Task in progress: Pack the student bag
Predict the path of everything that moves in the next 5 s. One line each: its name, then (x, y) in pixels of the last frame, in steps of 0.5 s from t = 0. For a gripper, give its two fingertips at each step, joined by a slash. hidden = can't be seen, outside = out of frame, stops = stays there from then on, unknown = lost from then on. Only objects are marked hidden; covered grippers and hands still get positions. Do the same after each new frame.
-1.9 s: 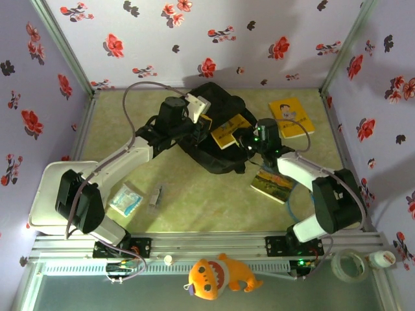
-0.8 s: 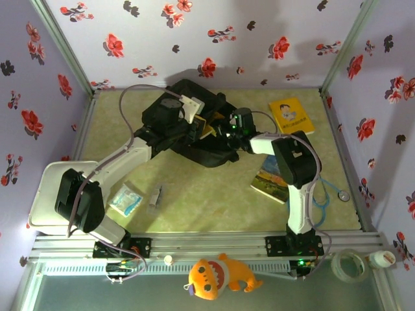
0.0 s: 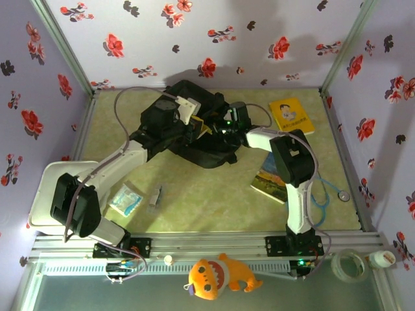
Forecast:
black backpack: (191, 124) (189, 124) (188, 128) (185, 132) stops
yellow book with black title: (197, 121) (196, 122) (193, 126) (187, 132) hidden hidden hidden hidden hidden hidden hidden
Animal Farm book: (276, 178) (276, 178) (276, 178) (276, 178) (273, 175) (264, 169) (258, 165) (258, 165) (258, 164) (259, 163) (260, 162)
robot's left gripper: (202, 121)/(202, 121) (192, 119)/(193, 120) (177, 127)/(177, 128) (167, 129)/(184, 133) (200, 134)/(219, 137) (226, 141)/(242, 143) (240, 156)/(254, 158) (238, 160)/(252, 162) (239, 164)/(252, 165) (243, 161)/(250, 160) (245, 160)/(252, 158)
robot's right gripper: (203, 124)/(204, 126) (206, 124)/(211, 133) (243, 134)/(254, 144) (268, 152)/(281, 163) (258, 156)/(270, 165) (256, 146)/(266, 155) (272, 163)/(280, 169) (272, 167)/(278, 171) stops

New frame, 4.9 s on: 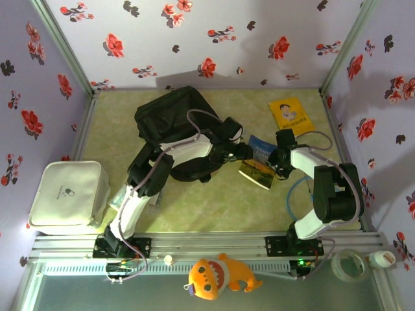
Animal Farm book: (260, 162) (261, 161) (261, 157) (229, 126) (214, 103) (213, 96) (213, 94) (220, 102) (238, 114) (259, 128) (262, 129)
robot's left gripper: (245, 159)/(252, 158) (248, 159)/(252, 158) (249, 155)/(250, 154) (213, 119)/(215, 119) (203, 111)/(204, 111) (203, 104)/(204, 103) (204, 103)/(204, 102) (201, 111)/(206, 104) (183, 122)/(204, 119) (194, 143)/(212, 151) (213, 150)/(225, 155)
robot's right gripper: (270, 166)/(275, 170) (270, 166)/(275, 170) (269, 161)/(277, 168) (257, 136)/(266, 149) (234, 121)/(236, 137) (228, 114)/(226, 129) (223, 107)/(221, 116) (227, 112)/(227, 114) (256, 122)/(257, 123) (263, 134)/(264, 135) (265, 135)/(266, 137)

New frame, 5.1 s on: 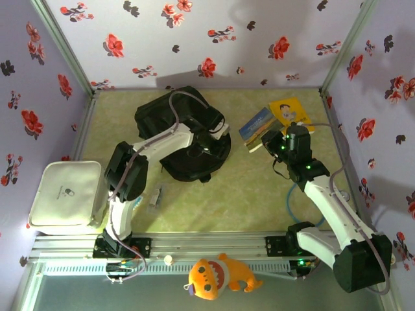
black backpack: (184, 132) (184, 132) (184, 132) (185, 133) (189, 135) (191, 136) (192, 135) (191, 134) (185, 128) stops
Animal Farm book: (262, 130) (261, 129) (261, 129) (259, 129) (252, 129) (240, 134) (224, 143) (209, 139) hidden hidden (190, 132)
robot's left gripper: (215, 151)/(225, 155) (217, 154)/(225, 156) (218, 154)/(221, 155) (216, 144)/(216, 145) (212, 123)/(212, 123) (216, 113)/(217, 114) (217, 114)/(217, 114) (217, 113)/(217, 113) (212, 110)/(213, 110) (207, 107)/(208, 107) (210, 108)/(210, 108)
robot's right gripper: (265, 135)/(266, 137) (265, 135)/(266, 137) (264, 135)/(265, 136) (270, 134)/(271, 135) (264, 135)/(265, 136) (245, 145)/(246, 146) (234, 153)/(235, 154) (221, 144)/(222, 145) (208, 138)/(209, 139) (208, 144)/(208, 145) (210, 148)/(211, 149)

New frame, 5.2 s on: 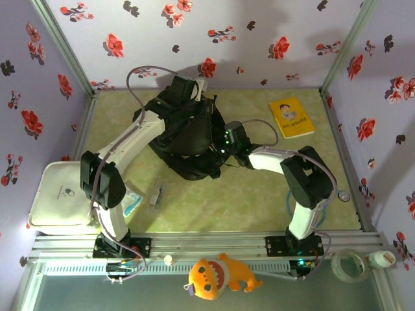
yellow book with cartoon boy: (292, 117) (292, 117) (292, 117) (292, 117) (291, 118) (287, 125) (271, 146) (262, 157) stops
robot's left gripper: (210, 108)/(210, 108) (208, 108)/(208, 108) (203, 116)/(203, 116) (184, 126)/(202, 127) (177, 130)/(198, 128) (179, 128)/(199, 126) (193, 132)/(212, 130) (221, 139)/(238, 137) (245, 154)/(259, 153) (242, 162)/(254, 161) (242, 164)/(254, 164)
robot's right gripper: (208, 141)/(208, 142) (202, 133)/(206, 139) (240, 125)/(249, 137) (275, 118)/(288, 132) (278, 115)/(290, 127) (275, 121)/(286, 132) (245, 150)/(256, 161) (264, 143)/(274, 153) (274, 156)/(282, 161) (274, 161)/(280, 164) (274, 161)/(279, 164)

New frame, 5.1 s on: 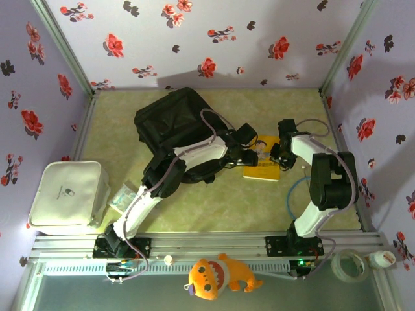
yellow book with cartoon boy: (262, 157) (261, 157) (265, 154) (251, 140) (238, 125) (224, 111) (221, 103) (223, 98) (227, 102) (240, 112) (256, 119)
robot's left gripper: (242, 164)/(253, 164) (244, 164)/(254, 163) (253, 156)/(260, 154) (254, 160)/(259, 159) (248, 156)/(249, 155) (220, 124)/(221, 123) (218, 117)/(219, 115) (221, 113)/(222, 111) (221, 112)/(222, 111) (196, 128)/(212, 124) (192, 151)/(210, 161)
robot's right gripper: (274, 161)/(278, 164) (274, 161)/(277, 164) (272, 160)/(275, 162) (269, 159)/(272, 161) (267, 155)/(275, 163) (254, 130)/(261, 146) (232, 119)/(234, 135) (229, 113)/(228, 125) (231, 113)/(230, 114) (246, 123)/(247, 124) (260, 130)/(261, 132)

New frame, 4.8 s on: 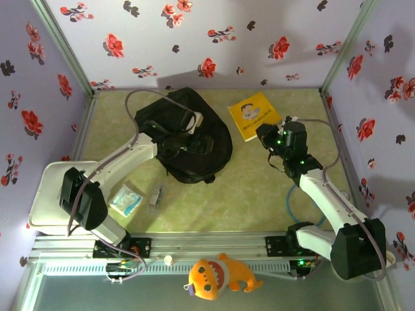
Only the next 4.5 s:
yellow book with cartoon boy: (255, 116) (259, 121) (265, 122) (267, 125) (267, 126) (268, 127) (268, 128) (265, 132) (245, 139) (226, 144)
robot's left gripper: (189, 140)/(208, 145) (204, 159)/(216, 171) (214, 154)/(224, 163) (215, 154)/(223, 162) (210, 153)/(218, 162) (203, 154)/(208, 160) (206, 153)/(208, 154) (208, 131)/(208, 131) (213, 123)/(214, 123) (215, 123)/(215, 123)
robot's right gripper: (258, 128)/(259, 129) (261, 131)/(262, 133) (267, 132)/(268, 133) (268, 135)/(269, 137) (269, 137)/(270, 138) (269, 137)/(270, 139) (269, 137)/(270, 139) (267, 142)/(268, 143) (251, 151)/(252, 152) (233, 153)/(234, 154)

